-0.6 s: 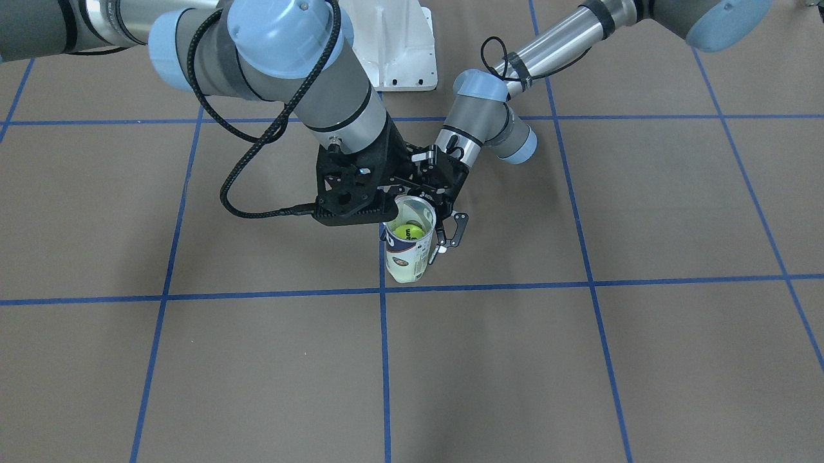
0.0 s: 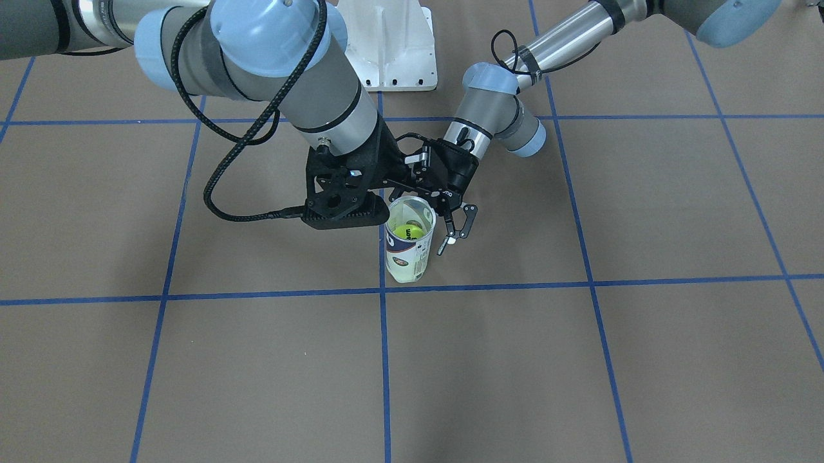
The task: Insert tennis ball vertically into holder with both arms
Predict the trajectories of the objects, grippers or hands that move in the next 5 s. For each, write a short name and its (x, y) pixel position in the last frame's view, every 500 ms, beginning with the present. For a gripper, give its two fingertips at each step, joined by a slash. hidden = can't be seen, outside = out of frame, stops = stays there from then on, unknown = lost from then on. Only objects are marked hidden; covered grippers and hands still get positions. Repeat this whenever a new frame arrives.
robot's left gripper: (436, 254)/(393, 232) (435, 230)/(395, 207) (446, 193)/(408, 168) (493, 185)/(451, 159) (672, 245)/(613, 226) outside/(773, 248) outside outside outside outside outside
robot's right gripper: (432, 206)/(373, 211) (427, 210)/(367, 215) (410, 218)/(349, 222) (299, 268)/(239, 275) (119, 318)/(54, 332) (20, 313)/outside outside outside outside outside outside

